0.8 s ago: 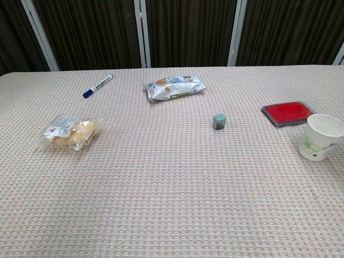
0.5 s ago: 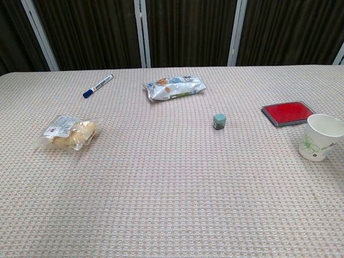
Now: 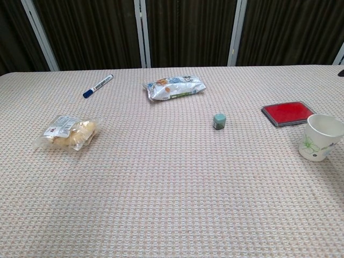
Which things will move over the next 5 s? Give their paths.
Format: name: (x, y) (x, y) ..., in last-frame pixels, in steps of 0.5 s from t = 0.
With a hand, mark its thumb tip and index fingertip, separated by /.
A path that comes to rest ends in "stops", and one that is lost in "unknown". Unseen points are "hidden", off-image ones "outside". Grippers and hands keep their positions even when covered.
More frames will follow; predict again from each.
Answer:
white paper cup with floral print: (321, 137) (321, 137) (322, 138) (311, 135) (292, 141) (311, 136) (333, 139) (332, 139) (332, 139) (334, 137) (309, 130)
right robot hand: (343, 125)/(339, 75) (342, 143)/(326, 95) (338, 148)/(324, 111) (324, 142)/(317, 114) (302, 147)/(303, 121) (321, 146)/(323, 119) outside (340, 154)/(326, 116) (333, 151)/(323, 122) (333, 144)/(327, 124) (309, 132)/(310, 115)

